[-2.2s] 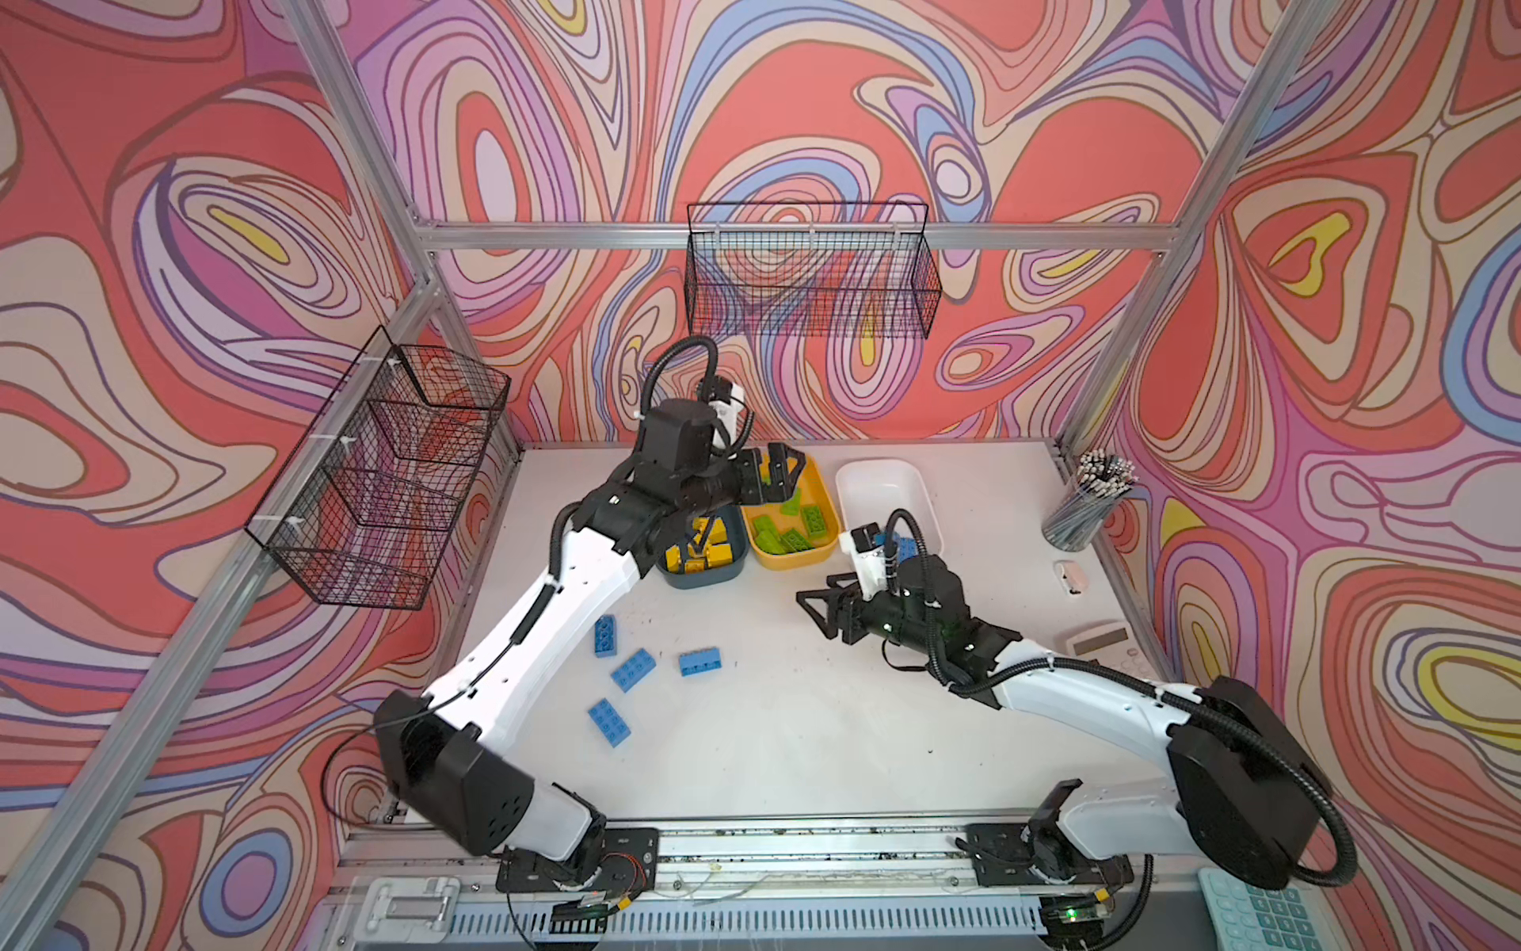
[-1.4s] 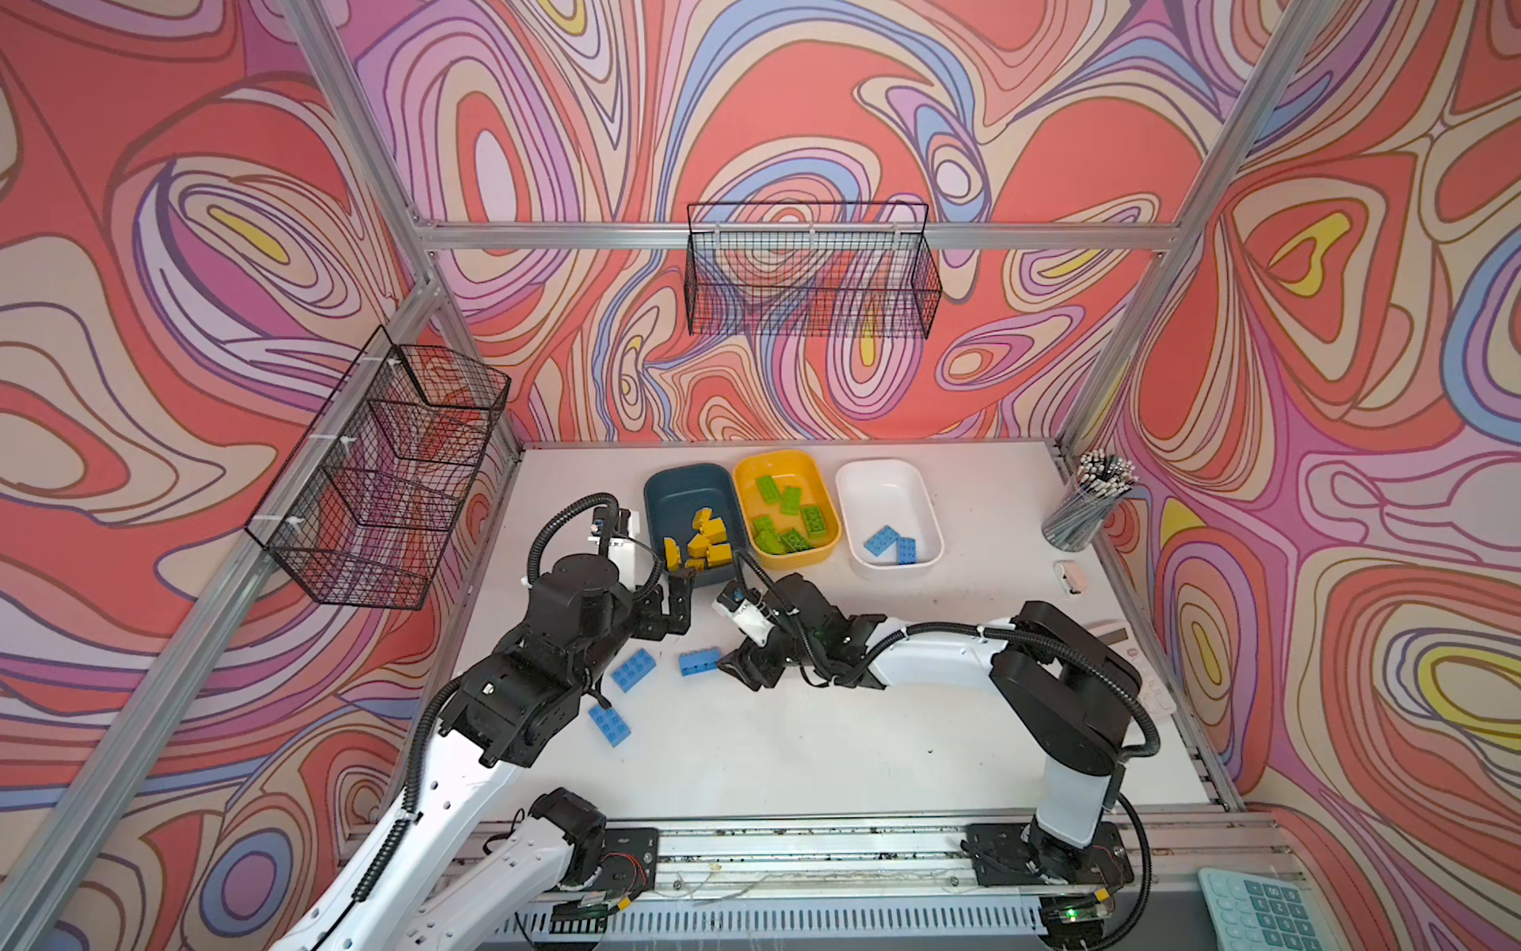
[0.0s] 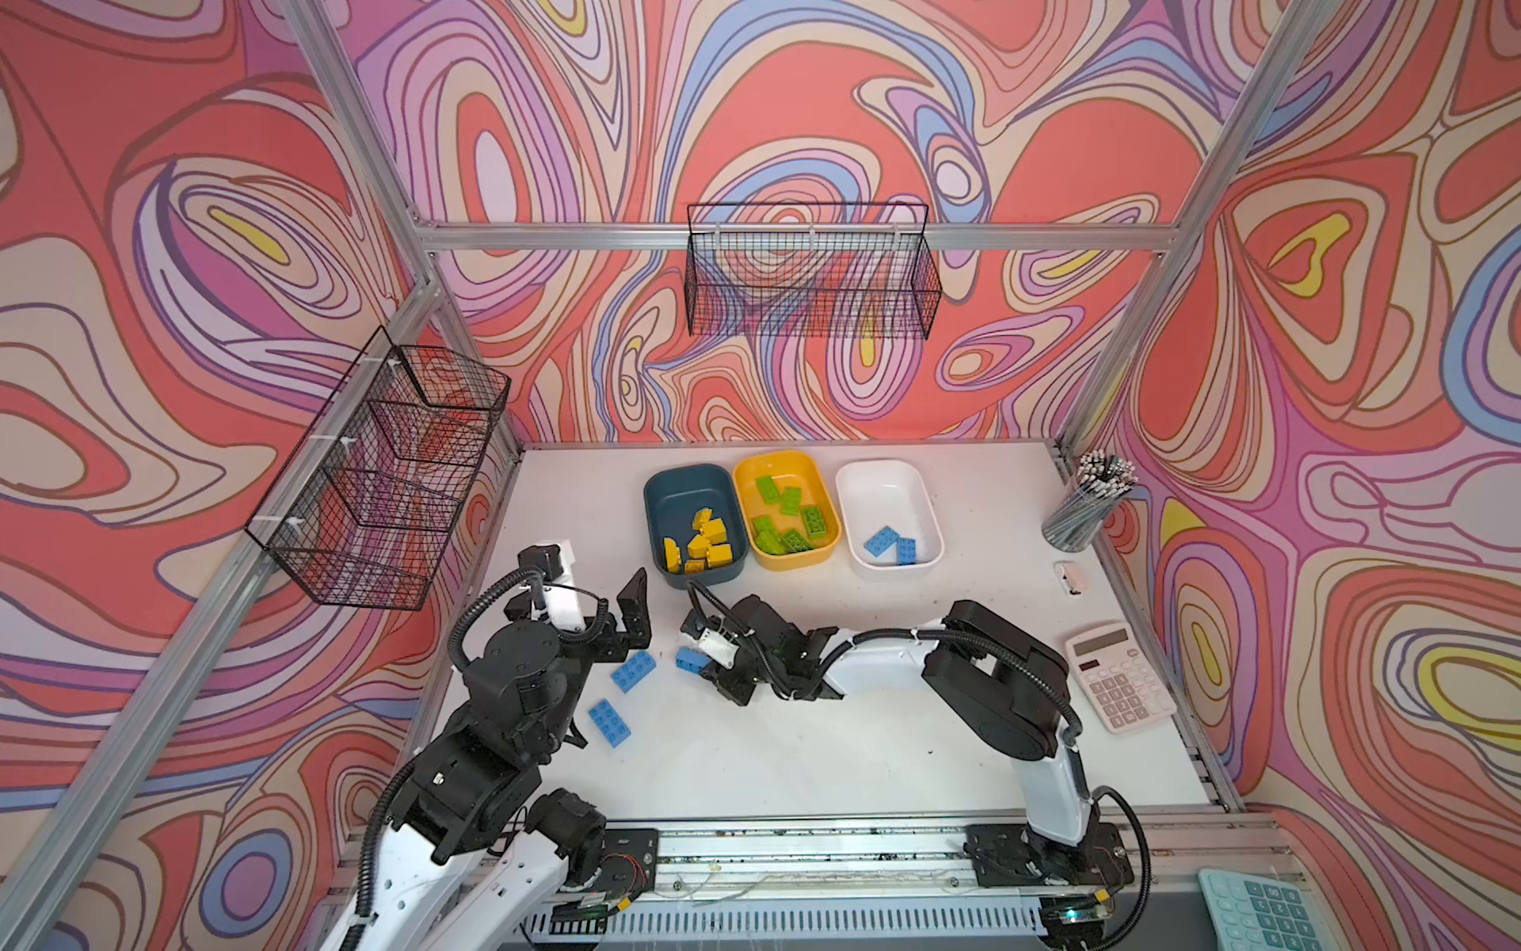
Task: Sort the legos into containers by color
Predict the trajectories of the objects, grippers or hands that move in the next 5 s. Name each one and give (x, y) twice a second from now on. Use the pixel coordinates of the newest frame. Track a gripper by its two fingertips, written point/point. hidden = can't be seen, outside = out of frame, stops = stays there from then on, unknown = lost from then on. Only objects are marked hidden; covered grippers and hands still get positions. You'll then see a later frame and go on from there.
blue lego brick: (696, 661) (783, 580) (870, 499) (873, 529) (867, 549) stops
robot's left gripper: (566, 574)/(642, 572) (565, 574)/(641, 572) (565, 574)/(641, 572) (569, 573)/(645, 571) (579, 571)/(654, 571) (590, 590)/(653, 578) (587, 628)/(633, 614) (594, 640)/(630, 629) (604, 646)/(624, 640) (624, 617)/(640, 613) (723, 520)/(739, 516)
robot's right gripper: (702, 674)/(707, 664) (745, 589)/(753, 582) (865, 512)/(875, 512) (870, 513)/(890, 518) (871, 510)/(895, 516) (844, 552)/(871, 551) (828, 591)/(852, 587) (830, 588)/(856, 585) (832, 587)/(858, 584) (844, 582)/(870, 579) (869, 558)/(894, 552)

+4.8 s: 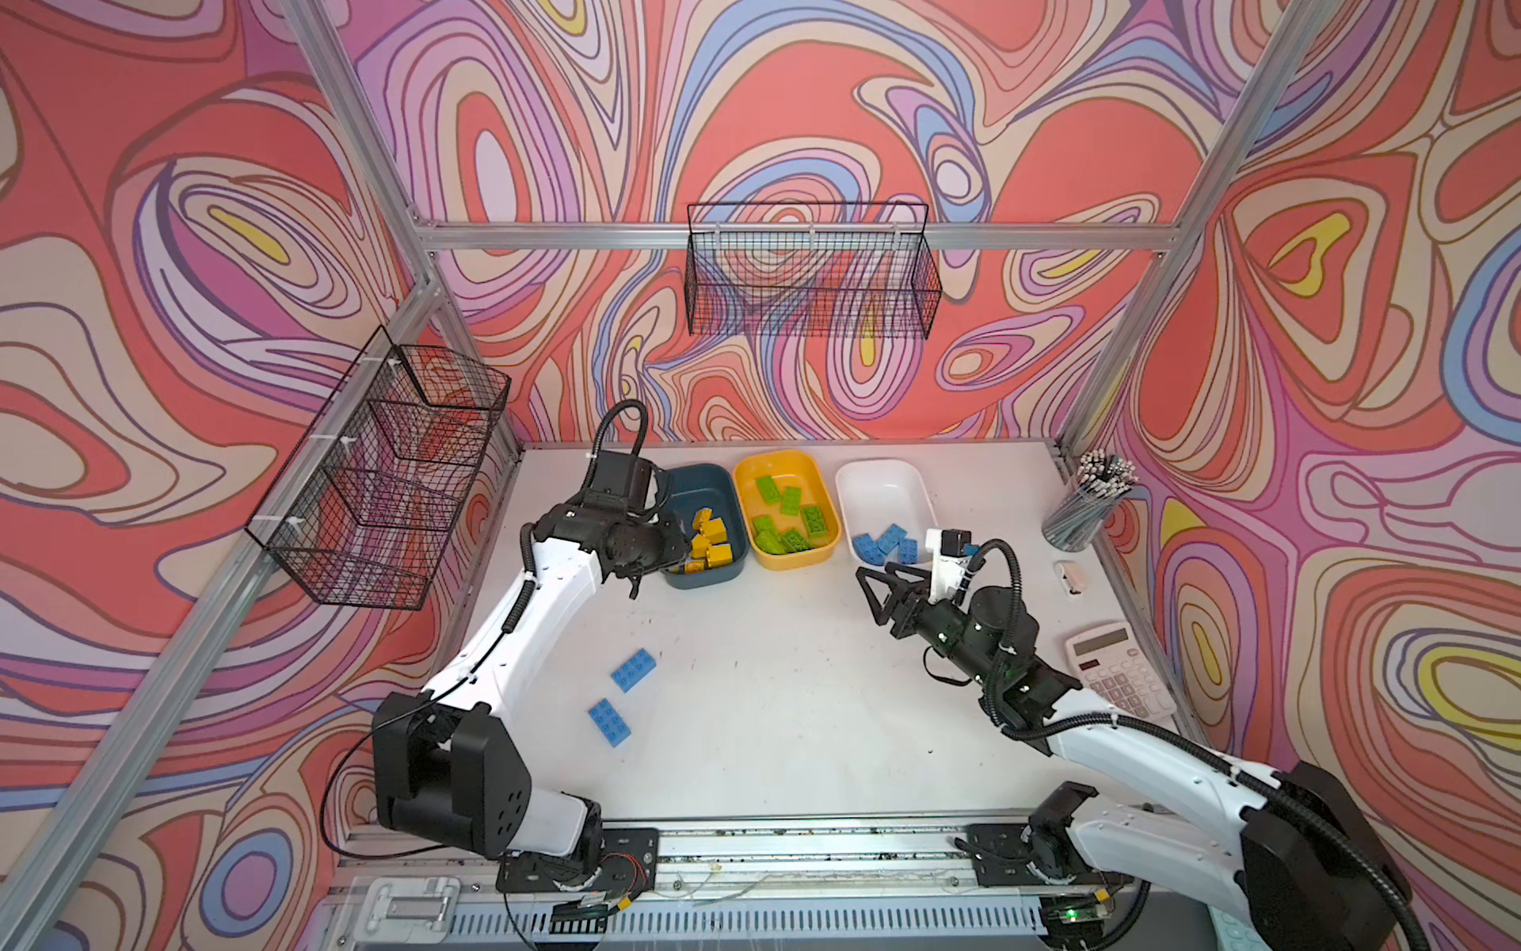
blue lego brick: hidden (822, 483) (875, 466) (879, 502) (860, 509) stops
robot's left gripper: (671, 553)/(687, 548) (816, 489)/(831, 486) (876, 477)/(889, 472) (870, 487)/(894, 475) (817, 468)/(848, 453) (684, 411)/(724, 397) (570, 498)/(629, 491) (527, 518)/(590, 507) stops
robot's right gripper: (858, 571)/(884, 567) (875, 558)/(902, 549) (876, 566)/(903, 554) (870, 568)/(898, 556) (866, 564)/(895, 553) (784, 609)/(813, 594) (704, 624)/(732, 601) (637, 678)/(676, 638) (618, 676)/(660, 639) stops

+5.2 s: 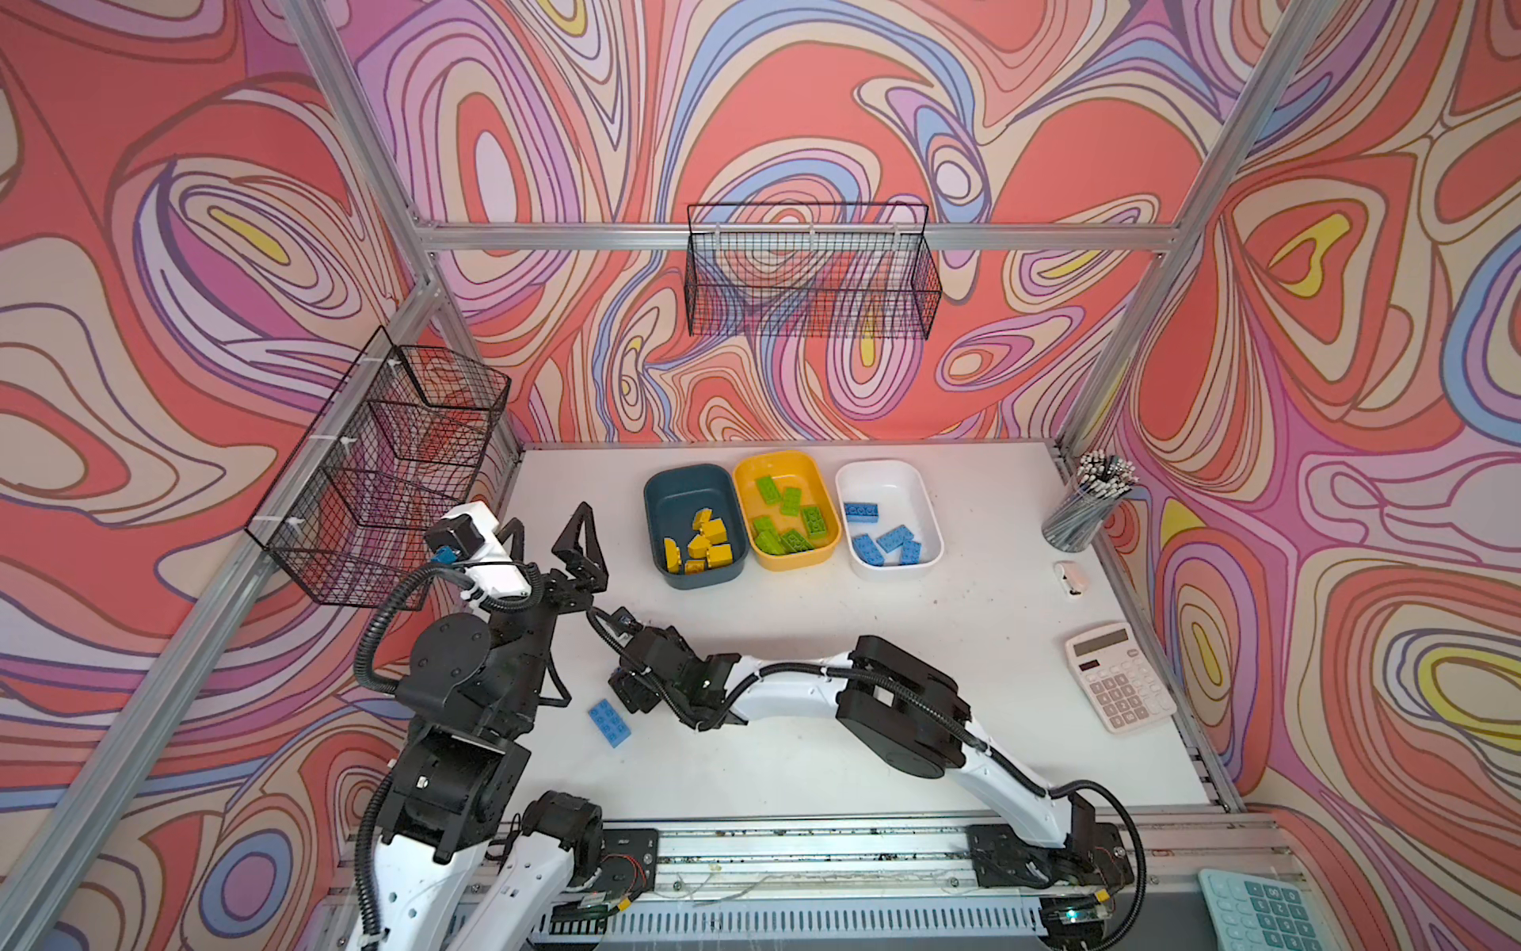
blue lego brick: hidden hidden (661, 651) hidden hidden (898, 549) hidden hidden hidden hidden hidden
blue lego brick: (608, 720) (608, 720) (608, 720) (608, 720) (608, 720) (608, 720) (608, 720) (608, 720) (608, 720) (616, 719) (631, 693)
robot's left gripper: (522, 519)/(586, 506) (521, 519)/(585, 506) (522, 520)/(586, 507) (525, 519)/(589, 506) (532, 517)/(595, 504) (536, 516)/(609, 502) (578, 545)/(643, 521) (549, 662)/(609, 622) (562, 731)/(609, 694) (594, 720)/(620, 699) (607, 701)/(623, 689)
robot's right gripper: (615, 676)/(651, 643) (629, 674)/(657, 649) (675, 598)/(708, 578) (829, 482)/(864, 479) (888, 493)/(919, 498) (875, 497)/(919, 504) (840, 522)/(882, 524) (808, 588)/(845, 584) stops

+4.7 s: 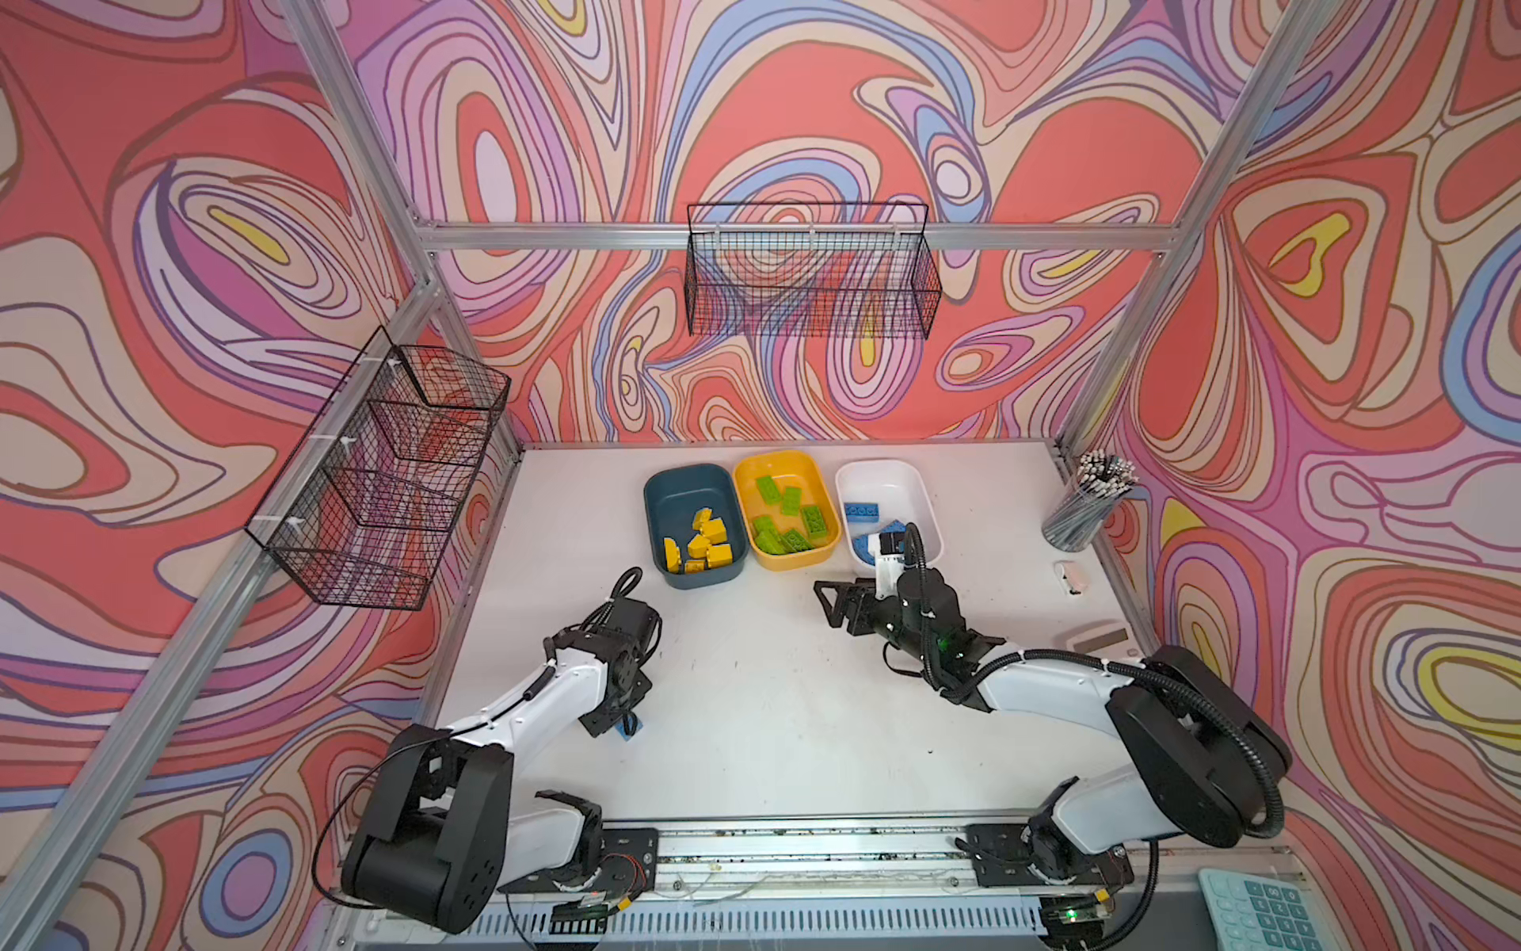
blue lego brick: (620, 718) (638, 676) (734, 573) (828, 521) (868, 514) stops
robot's left gripper: (601, 714)/(618, 700) (621, 662)/(636, 650) (717, 544)/(734, 538) (841, 482)/(856, 478) (875, 491)/(889, 487) (860, 488)/(896, 480) (809, 420)/(852, 410) (652, 422)/(705, 423) (643, 490)/(690, 493) (664, 515)/(709, 514) (484, 510)/(539, 501)
robot's right gripper: (816, 585)/(854, 583) (817, 585)/(855, 584) (865, 585)/(902, 589) (888, 572)/(925, 581) (887, 573)/(924, 581) (884, 574)/(923, 581) (841, 581)/(878, 577) (654, 636)/(690, 607) (579, 698)/(611, 658) (555, 696)/(593, 657) (637, 657)/(678, 615)

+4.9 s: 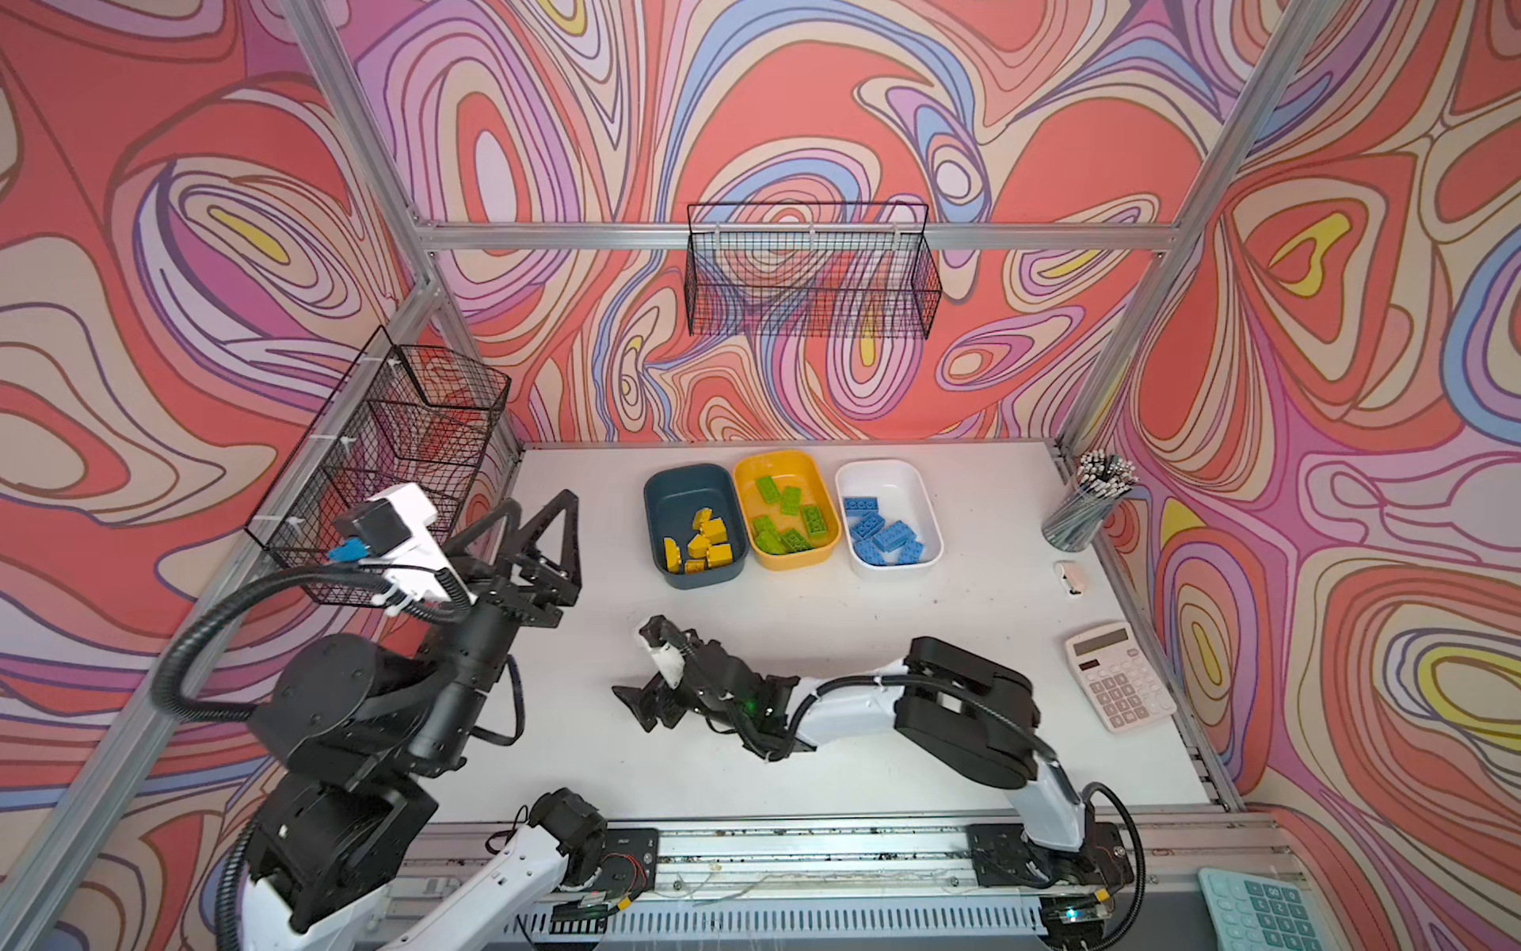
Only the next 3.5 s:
robot's left gripper: (521, 500)/(574, 494) (427, 575)/(510, 534) (499, 582)/(565, 542) (530, 612)/(593, 592) (571, 583)/(629, 577) (583, 592)/(641, 590) (580, 569)/(638, 567) (581, 569)/(638, 567)
robot's right gripper: (615, 686)/(655, 643) (704, 568)/(749, 536) (859, 476)/(911, 470) (960, 555)/(1019, 561) (966, 564)/(1022, 571) (969, 559)/(1025, 568) (968, 546)/(1023, 555) (968, 547)/(1022, 555)

